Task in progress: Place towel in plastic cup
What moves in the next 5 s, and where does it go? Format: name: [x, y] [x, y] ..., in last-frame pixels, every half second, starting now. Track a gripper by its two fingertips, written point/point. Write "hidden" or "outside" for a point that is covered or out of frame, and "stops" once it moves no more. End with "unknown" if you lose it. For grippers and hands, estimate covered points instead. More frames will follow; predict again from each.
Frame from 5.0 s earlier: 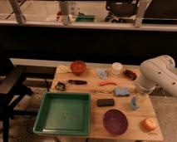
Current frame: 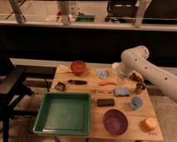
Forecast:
robot's right gripper: [118, 87]/[115, 70] [116, 85]/[114, 68] [115, 83]/[113, 67] [114, 82]/[113, 66] [112, 82]/[112, 66] [111, 82]/[111, 67] [111, 82]/[110, 68] [110, 83]/[110, 69] [109, 83]/[109, 69] [105, 76]/[104, 63] [103, 77]/[101, 65]

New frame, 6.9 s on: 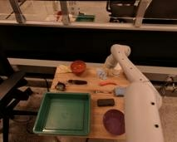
robot's right gripper: [104, 75]/[103, 65] [105, 77]/[103, 63] [104, 77]/[102, 64] [104, 77]/[102, 64] [104, 78]/[102, 67] [103, 77]/[102, 69] [103, 78]/[101, 68] [103, 78]/[101, 69] stops

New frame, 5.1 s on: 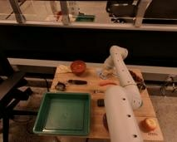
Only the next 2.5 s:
crumpled light blue towel: [102, 74] [102, 73] [102, 73] [104, 73] [106, 70] [108, 66]
robot's right gripper: [102, 76]/[102, 71] [102, 73]/[102, 73] [102, 74]/[102, 73] [103, 71]/[103, 70] [106, 64]/[106, 63] [112, 59]/[112, 58]

